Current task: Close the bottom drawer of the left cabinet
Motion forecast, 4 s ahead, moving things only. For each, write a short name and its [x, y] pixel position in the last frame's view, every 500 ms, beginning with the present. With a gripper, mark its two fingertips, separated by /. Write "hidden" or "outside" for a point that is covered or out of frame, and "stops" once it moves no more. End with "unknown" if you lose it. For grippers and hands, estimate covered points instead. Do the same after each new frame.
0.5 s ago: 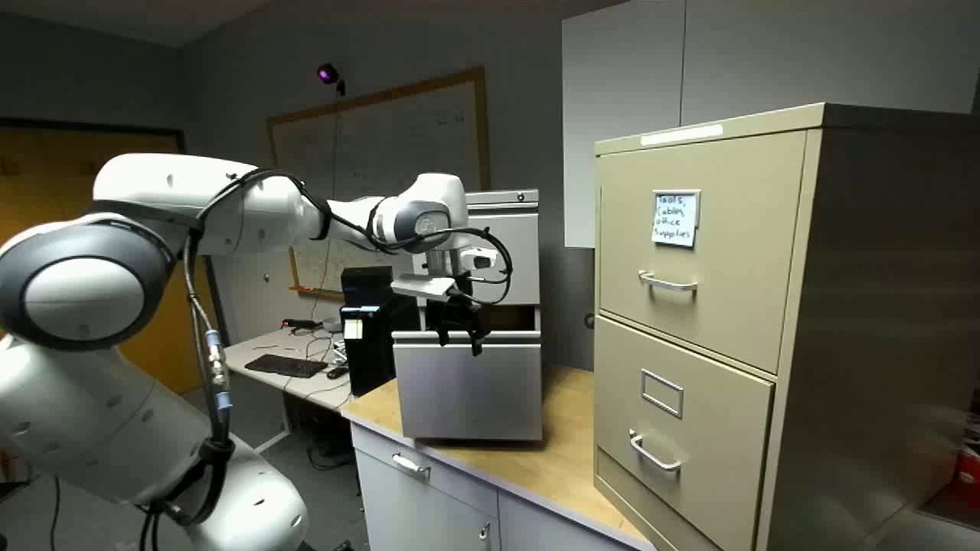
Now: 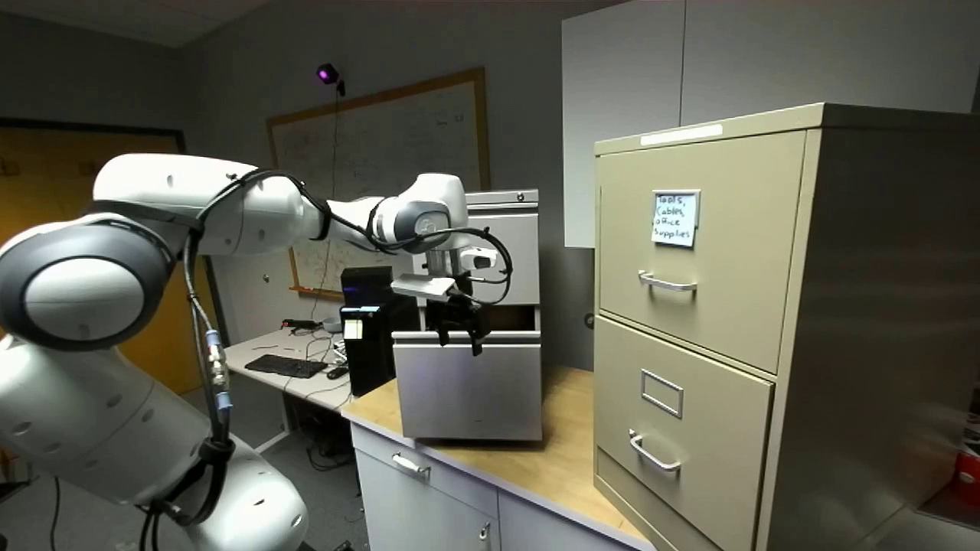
gray metal cabinet drawer: [469, 384] [469, 384] [469, 384] [469, 384] [470, 383] [471, 378] [473, 371] [476, 365] [477, 359]
gripper: [478, 354]/[447, 345] [485, 355]/[455, 346] [497, 368]/[476, 362] [501, 367]/[497, 366] [501, 362]/[500, 361] [502, 351]/[501, 351] [501, 334]/[500, 334] [502, 328]/[502, 327] [504, 321]/[503, 321]

